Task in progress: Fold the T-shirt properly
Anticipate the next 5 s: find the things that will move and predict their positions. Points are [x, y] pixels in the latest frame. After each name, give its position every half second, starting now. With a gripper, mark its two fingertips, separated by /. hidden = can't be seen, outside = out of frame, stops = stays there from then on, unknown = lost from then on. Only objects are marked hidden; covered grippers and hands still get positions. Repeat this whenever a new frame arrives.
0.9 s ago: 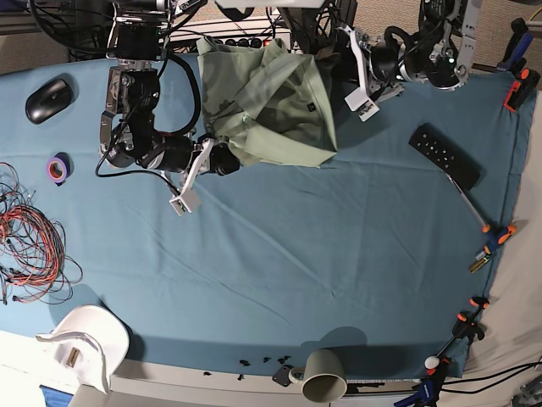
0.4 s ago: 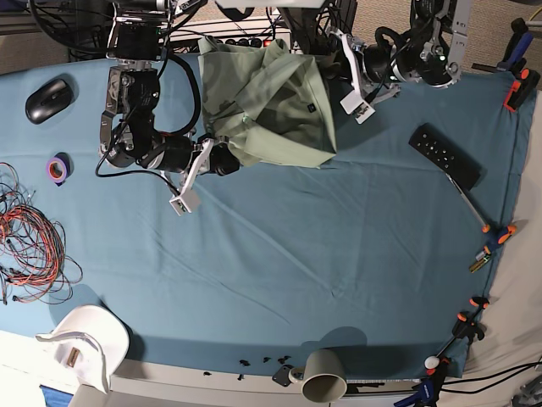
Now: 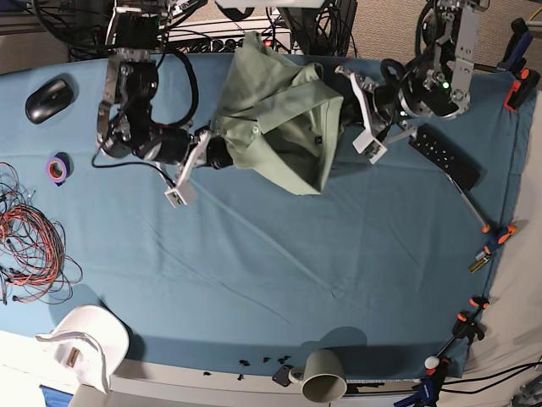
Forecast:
light green collared T-shirt: [279, 116] [274, 129] [279, 134] [285, 138] [285, 139] [285, 141] stops
robot's left gripper: [341, 124]/[339, 123] [337, 173]/[336, 172] [305, 197]/[304, 197] [311, 209]/[310, 208] [321, 221]/[306, 213] [365, 247]/[350, 239] [331, 202]/[331, 202] [291, 171]/[291, 171] [292, 187]/[292, 186] [299, 180]/[299, 180] [306, 192]/[306, 191]
robot's right gripper: [232, 152]/[230, 153] [210, 112]/[209, 113] [251, 91]/[250, 91] [250, 85]/[249, 86] [253, 88]/[244, 90] [222, 116]/[213, 118] [206, 124]/[206, 124] [260, 98]/[259, 99] [250, 105]/[250, 105] [238, 106]/[238, 106] [230, 108]/[230, 108]

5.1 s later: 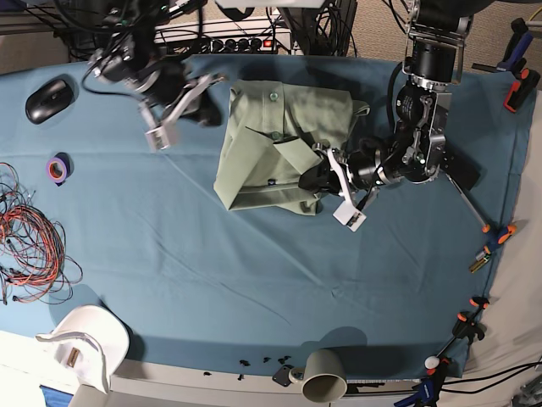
robot's left gripper: [307, 192]/[306, 192] [304, 192]/[304, 192] [303, 190]/[303, 190] [303, 190]/[302, 190] [298, 201]/[298, 200] [395, 247]/[394, 247] [471, 142]/[471, 142] [450, 28]/[450, 28] outside outside [397, 15]/[397, 15]
robot's right gripper: [218, 115]/[218, 116] [197, 159]/[197, 159] [227, 191]/[227, 191] [231, 180]/[230, 180] [204, 178]/[204, 178] [180, 182]/[179, 182] [153, 84]/[153, 84] [134, 21]/[133, 21] outside outside [181, 29]/[181, 29]

